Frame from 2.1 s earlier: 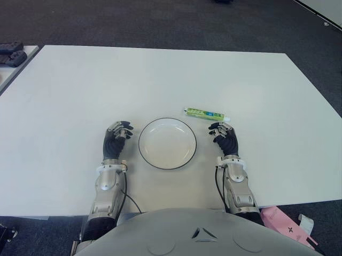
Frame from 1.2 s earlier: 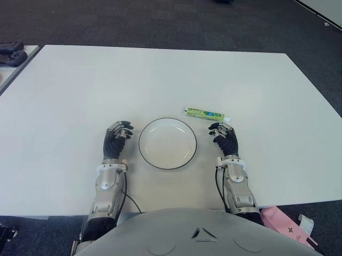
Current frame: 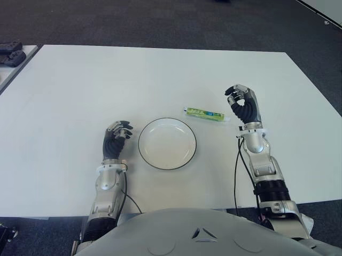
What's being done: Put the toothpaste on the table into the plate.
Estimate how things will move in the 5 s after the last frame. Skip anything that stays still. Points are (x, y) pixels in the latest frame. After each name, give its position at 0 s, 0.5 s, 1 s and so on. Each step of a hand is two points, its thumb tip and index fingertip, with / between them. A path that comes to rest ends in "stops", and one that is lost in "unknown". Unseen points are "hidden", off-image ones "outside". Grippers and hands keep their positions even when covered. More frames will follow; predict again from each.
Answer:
green toothpaste tube: (206, 115) (206, 115) (206, 115) (206, 115) (206, 115) (208, 114) (209, 116) (209, 122) (209, 127) stops
right robot hand: (229, 98)/(226, 92) (218, 94)/(213, 89) (203, 101)/(202, 86) (198, 106)/(197, 96) (200, 111)/(198, 102) (203, 115)/(200, 105) (204, 119)/(201, 109) (203, 126)/(201, 115) (203, 134)/(200, 121) (201, 136)/(200, 123) (201, 132)/(199, 119)

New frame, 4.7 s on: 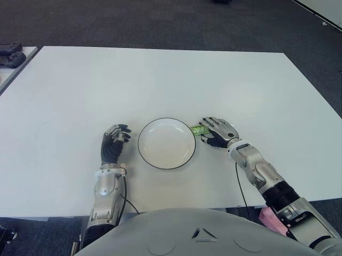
green toothpaste tube: (208, 130) (208, 126) (210, 123) (212, 120) (219, 114) (224, 109) (224, 109) (227, 110) (230, 108) (229, 103) (220, 96)
right robot hand: (201, 135)/(199, 123) (200, 130)/(199, 117) (201, 124)/(199, 112) (202, 118)/(199, 108) (207, 113)/(202, 107) (210, 111)/(203, 107) (211, 111)/(204, 109) (214, 111)/(207, 110) (216, 109)/(209, 106) (215, 103)/(208, 99) (205, 99)/(197, 94)

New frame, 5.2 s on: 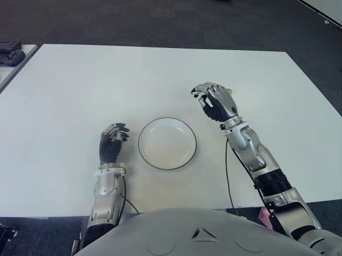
green toothpaste tube: (214, 94) (197, 97) (178, 109) (172, 123) (174, 130) (176, 135) (173, 144) (166, 154) (160, 150) stops
right robot hand: (200, 98)/(191, 93) (183, 105)/(173, 101) (167, 123)/(155, 120) (163, 137)/(151, 135) (163, 143)/(154, 142) (164, 148)/(155, 146) (166, 154)/(154, 140) (167, 161)/(153, 128) (167, 162)/(155, 124) (171, 154)/(163, 112) (177, 134)/(177, 103)

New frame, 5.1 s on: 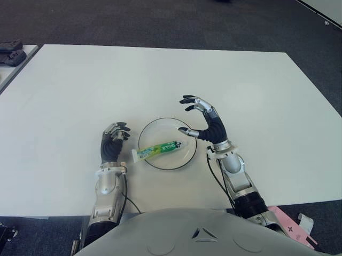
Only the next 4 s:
right robot hand: (178, 129)/(180, 102) (191, 123)/(196, 108) (200, 123)/(207, 112) (210, 122)/(211, 116) (218, 122)/(212, 121) (220, 127)/(213, 125) (218, 127)/(211, 124) (215, 127)/(208, 125) (214, 127)/(207, 126)

